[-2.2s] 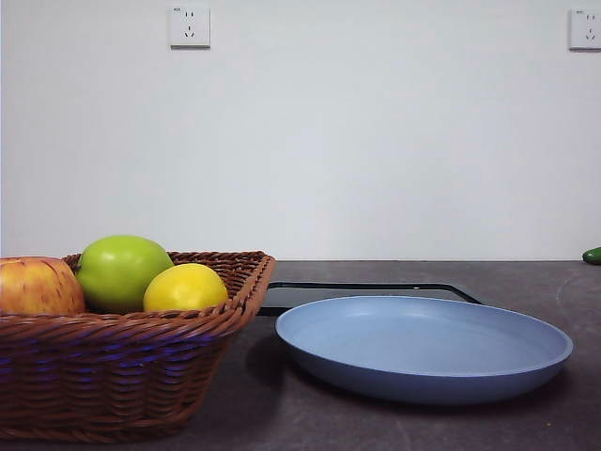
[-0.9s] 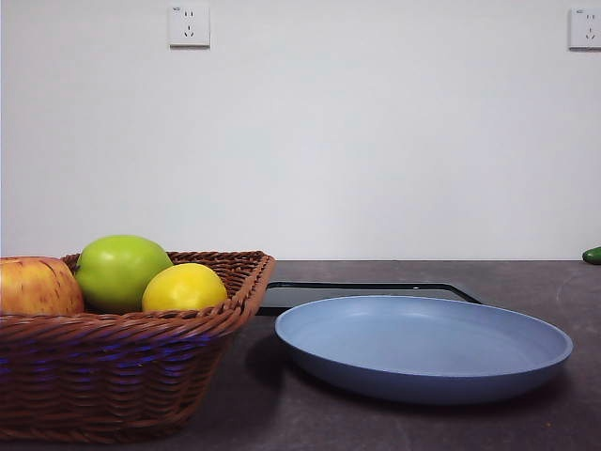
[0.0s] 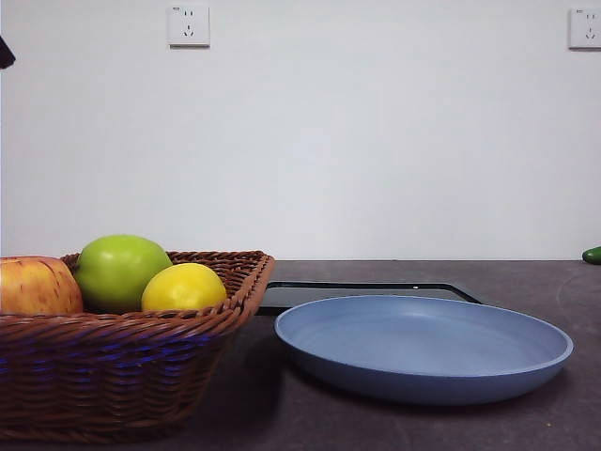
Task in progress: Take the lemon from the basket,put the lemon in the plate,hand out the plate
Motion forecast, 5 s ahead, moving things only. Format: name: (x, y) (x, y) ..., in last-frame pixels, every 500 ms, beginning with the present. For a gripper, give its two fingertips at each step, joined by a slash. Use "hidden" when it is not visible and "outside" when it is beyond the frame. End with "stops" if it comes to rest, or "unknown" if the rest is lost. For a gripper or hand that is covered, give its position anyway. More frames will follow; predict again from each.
yellow lemon: (185, 296) (185, 296) (185, 296) (185, 296) (185, 296) (185, 296) (185, 296) (174, 296) (270, 122) (376, 138) (429, 154)
blue plate: (424, 349) (424, 349) (424, 349) (438, 283) (456, 200) (462, 195) (462, 195) (462, 195) (466, 220) (449, 226) (428, 191)
left gripper: (13, 62)/(0, 117) (49, 33)/(5, 90) (51, 32)/(4, 91) (69, 39)/(13, 107) (93, 48)/(24, 126) (203, 184)/(123, 227) (224, 294)/(137, 313) (214, 302)/(137, 309) (305, 110)/(240, 146) (417, 128)/(339, 163) (449, 158)/(349, 181)
right gripper: outside (552, 272)/(599, 297) (523, 330)/(557, 339) (541, 278)/(564, 288) (569, 198)/(584, 216) (582, 193)/(598, 210) (582, 193)/(598, 210) (582, 193)/(598, 211) (587, 215)/(599, 233) (571, 219)/(586, 237) (562, 185)/(575, 204)

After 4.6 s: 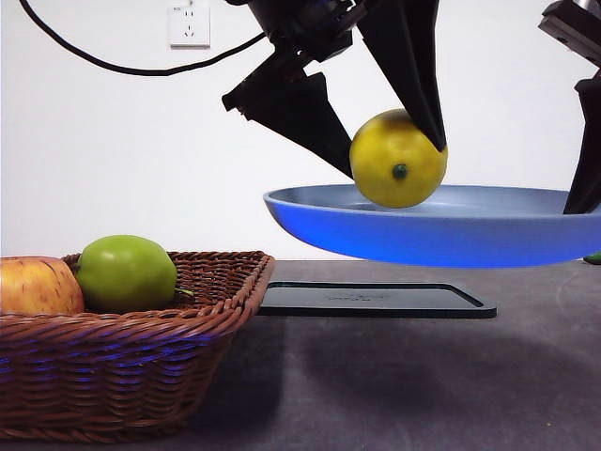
yellow lemon: (398, 159) (437, 153) (438, 216) (390, 234) (399, 254) (407, 268) stops
blue plate: (443, 225) (425, 184) (426, 245) (376, 252) (384, 271) (390, 285) stops
left gripper: (442, 150)/(360, 182) (451, 160)/(346, 180) outside outside outside outside outside outside (54, 38)/(49, 47) (32, 18)/(27, 28) outside
right gripper: (566, 218)/(581, 237) (560, 177)/(572, 196) (534, 237)/(545, 249) (450, 252)/(457, 257) (458, 269)/(466, 275) (466, 276)/(485, 287) (466, 211)/(493, 224) (474, 85)/(480, 88) (513, 89)/(519, 97) (532, 116)/(537, 127) (532, 115)/(537, 126)

